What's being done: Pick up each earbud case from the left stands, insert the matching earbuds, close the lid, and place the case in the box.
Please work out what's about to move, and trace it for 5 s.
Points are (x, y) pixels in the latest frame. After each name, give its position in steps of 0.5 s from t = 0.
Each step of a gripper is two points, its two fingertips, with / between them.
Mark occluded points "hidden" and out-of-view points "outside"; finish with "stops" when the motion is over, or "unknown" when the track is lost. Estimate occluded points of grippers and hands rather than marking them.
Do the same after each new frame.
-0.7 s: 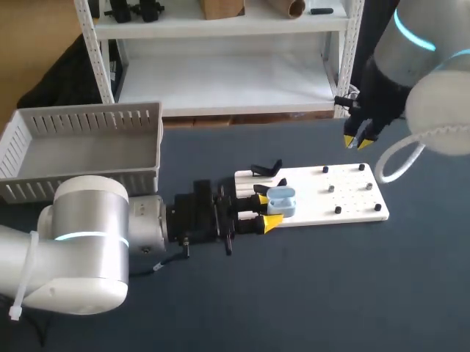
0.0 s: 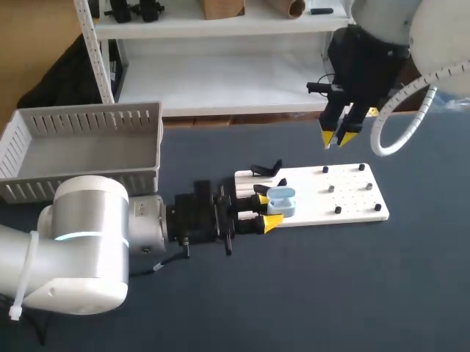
light blue earbud: (331, 142) (311, 150) (292, 175) (284, 186) (279, 193) (278, 197) (277, 200) stops
robot's right gripper: (329, 142)/(338, 143) (309, 149)/(318, 149) (287, 177)/(296, 176) (276, 188)/(285, 187) (276, 194)/(284, 192) (273, 194)/(281, 193) (273, 198)/(281, 197) (274, 199)/(282, 198) stops

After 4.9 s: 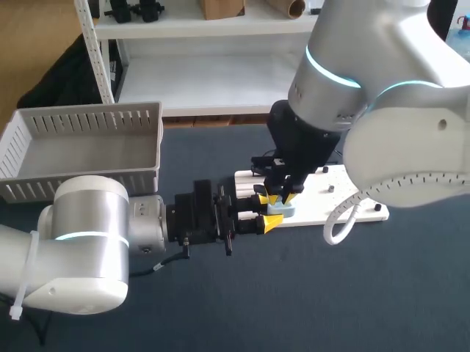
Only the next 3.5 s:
light blue earbud case: (281, 202) (282, 202) (282, 202) (282, 202) (282, 205) (272, 196) (194, 155) (148, 131)
robot's left gripper: (279, 205)/(281, 215) (279, 205)/(281, 215) (279, 205)/(281, 215) (279, 205)/(281, 215) (279, 205)/(281, 215) (270, 193)/(273, 203) (182, 152)/(186, 160) (130, 126)/(136, 131)
robot's right gripper: (275, 201)/(283, 200) (260, 197)/(290, 194) (276, 166)/(324, 169) (282, 174)/(328, 178) (281, 191)/(328, 195) (294, 162)/(342, 171) (303, 164)/(351, 173) (303, 164)/(351, 173)

